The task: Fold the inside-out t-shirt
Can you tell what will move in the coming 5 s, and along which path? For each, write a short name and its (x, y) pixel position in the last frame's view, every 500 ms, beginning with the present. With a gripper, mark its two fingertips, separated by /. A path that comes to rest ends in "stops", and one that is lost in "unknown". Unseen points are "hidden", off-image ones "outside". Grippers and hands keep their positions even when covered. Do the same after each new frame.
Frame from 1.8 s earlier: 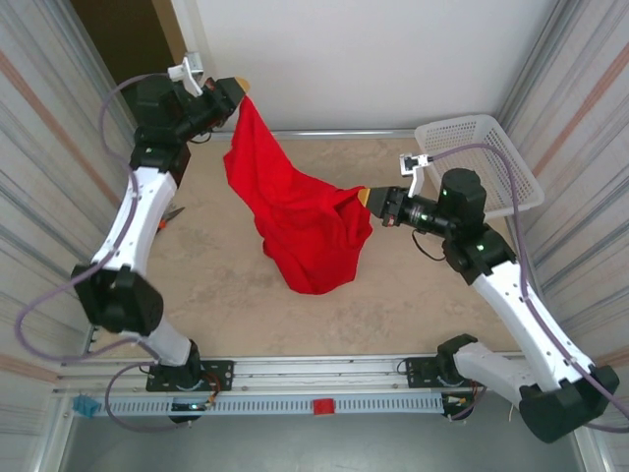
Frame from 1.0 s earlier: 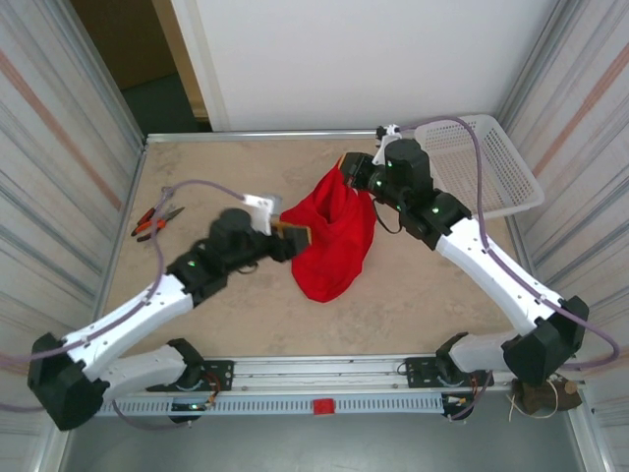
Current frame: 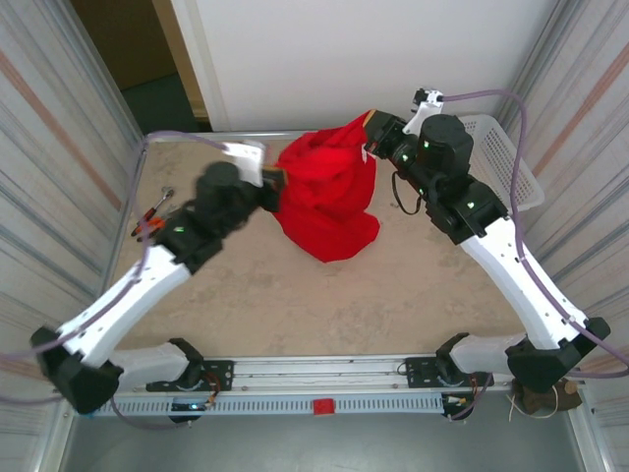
red t-shirt: (328, 191) (312, 226) (296, 262) (295, 262) (296, 259) (299, 253) (301, 251) (302, 252) (300, 250) (296, 247) (297, 246)
robot's left gripper: (285, 170)/(285, 170) (275, 144)/(276, 144) (298, 196)/(311, 197) (315, 240)/(331, 242) (296, 256)/(312, 257) (283, 241)/(300, 242) (313, 212)/(330, 218) (324, 217)/(333, 221) (321, 201)/(321, 201) (326, 201)/(326, 202) (326, 201)/(326, 201)
robot's right gripper: (372, 115)/(372, 115) (379, 153)/(379, 153) (394, 238)/(413, 249) (351, 217)/(375, 218) (350, 235)/(350, 235) (354, 202)/(354, 202) (350, 209)/(350, 209) (352, 210)/(352, 210) (357, 213)/(374, 218) (332, 213)/(357, 212) (331, 212)/(351, 213)

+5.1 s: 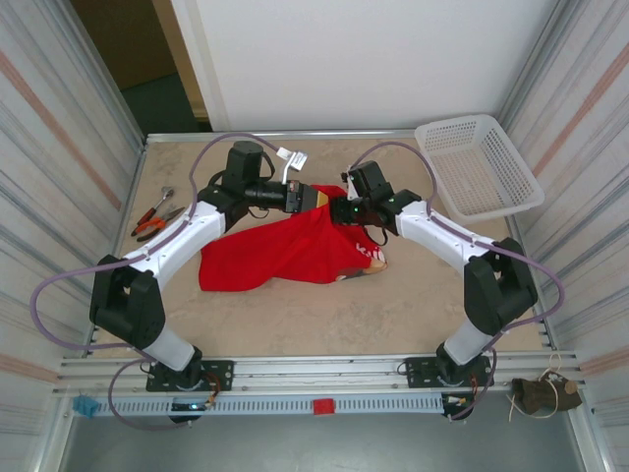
red t-shirt: (297, 246) (299, 239) (299, 240) (300, 242) (303, 239) (306, 236) (306, 239) (306, 239) (309, 237) (309, 240) (309, 242)
robot's left gripper: (326, 200)/(326, 200) (305, 194)/(305, 194) (288, 185)/(298, 186) (319, 204)/(328, 209) (341, 202)/(341, 202) (328, 181)/(328, 181) (325, 187)/(325, 187) (325, 190)/(325, 190) (314, 222)/(319, 223) (324, 189)/(336, 200) (337, 185)/(349, 195)
robot's right gripper: (332, 212)/(340, 212) (340, 198)/(340, 198) (344, 202)/(344, 202) (345, 200)/(345, 200) (346, 200)/(346, 200) (355, 213)/(365, 217) (357, 193)/(374, 194) (352, 194)/(352, 194) (360, 171)/(360, 171) (356, 175)/(356, 175) (353, 179)/(353, 179)

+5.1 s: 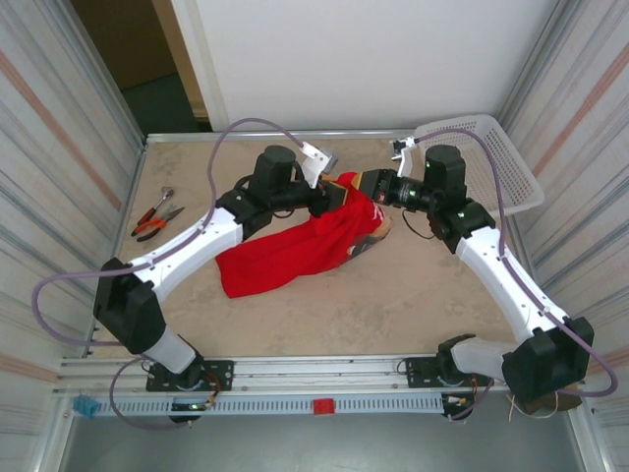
robot's left gripper: (340, 186)/(347, 192) (327, 167)/(327, 167) (324, 167)/(325, 167) (324, 162)/(324, 161) (327, 153)/(327, 153) (329, 154)/(329, 153) (316, 148)/(316, 148) (291, 162)/(297, 155) (311, 179)/(322, 183) (330, 180)/(337, 186) (339, 181)/(339, 181)
robot's right gripper: (354, 180)/(354, 180) (359, 184)/(375, 190) (341, 192)/(364, 195) (365, 182)/(365, 182) (364, 181)/(378, 185) (334, 191)/(350, 194) (339, 180)/(340, 180) (339, 184)/(339, 184) (338, 189)/(338, 189) stops

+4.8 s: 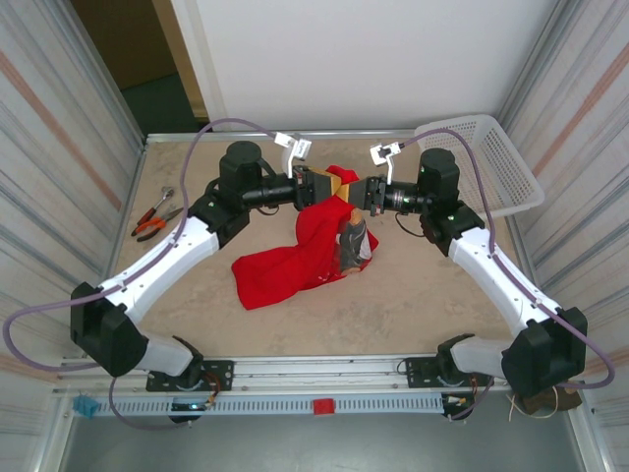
red t-shirt: (312, 246) (314, 242) (315, 242) (316, 243) (327, 234) (331, 234) (331, 235) (332, 230) (328, 228) (322, 238) (322, 238)
robot's left gripper: (337, 181)/(340, 183) (339, 156)/(339, 156) (330, 146)/(330, 146) (341, 157)/(342, 157) (309, 159)/(322, 167) (335, 198)/(342, 205) (350, 193)/(356, 199) (357, 173)/(358, 173) (326, 143)/(326, 143) (320, 152)/(320, 152) (320, 152)/(320, 152)
robot's right gripper: (338, 189)/(338, 189) (342, 204)/(353, 201) (348, 195)/(366, 192) (323, 195)/(339, 194) (346, 190)/(347, 190) (345, 191)/(346, 191) (343, 193)/(343, 193) (341, 196)/(342, 196) (343, 187)/(356, 189) (354, 196)/(375, 193) (331, 188)/(336, 187)

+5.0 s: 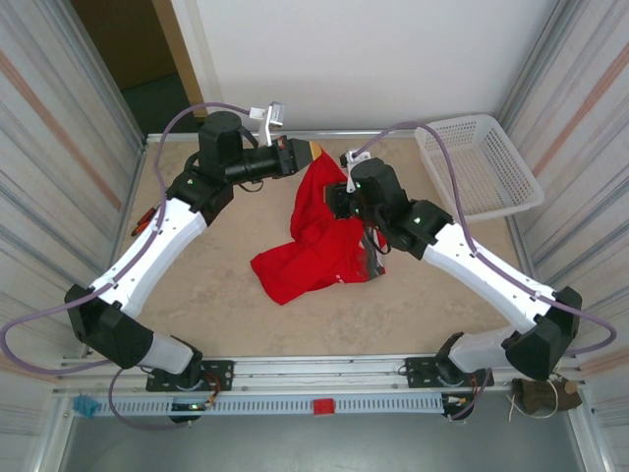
red t-shirt: (322, 238) (324, 241) (326, 244) (327, 245) (325, 242) (323, 240) (323, 240) (322, 240) (337, 234) (339, 240) (340, 242)
robot's left gripper: (320, 152)/(320, 152) (314, 152)/(315, 152) (301, 174)/(312, 173) (333, 218)/(351, 228) (319, 192)/(319, 192) (328, 178)/(328, 178) (328, 164)/(328, 164) (328, 158)/(328, 158) (275, 156)/(282, 150) (252, 261)/(268, 259) (251, 267)/(263, 266)
robot's right gripper: (330, 188)/(336, 188) (367, 176)/(367, 176) (360, 179)/(360, 179) (359, 177)/(359, 177) (359, 179)/(359, 179) (355, 183)/(362, 184) (352, 184)/(368, 181) (323, 188)/(341, 180) (374, 164)/(374, 164) (391, 197)/(391, 197) (393, 197)/(393, 197)

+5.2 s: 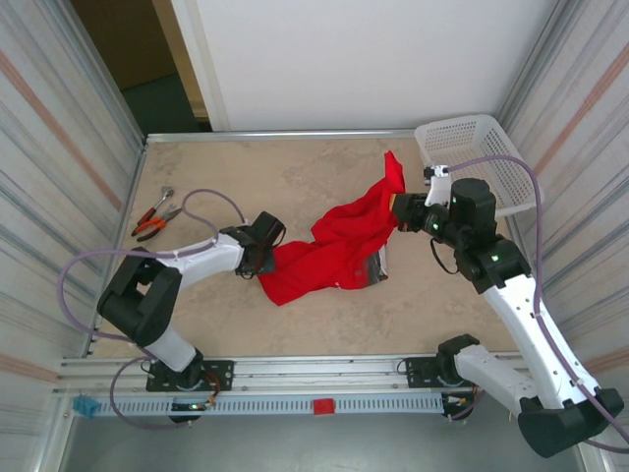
red t-shirt: (340, 242) (355, 210) (330, 203) (306, 195) (308, 213) (317, 237) (321, 248) stops
robot's left gripper: (257, 265)/(259, 265) (243, 168)/(243, 168) (189, 68)/(189, 67) (183, 72)/(183, 72) (227, 171)/(228, 171) (242, 200)/(242, 200) (226, 218)/(237, 208) (238, 281)/(246, 274) (242, 276)/(250, 269) (246, 272)/(246, 272) (238, 257)/(238, 257)
robot's right gripper: (394, 196)/(394, 196) (443, 141)/(443, 141) (496, 102)/(496, 102) (434, 121)/(434, 121) (397, 212)/(397, 212) (390, 223)/(405, 233) (400, 252)/(418, 262) (393, 274)/(411, 282) (392, 271)/(410, 279) stops

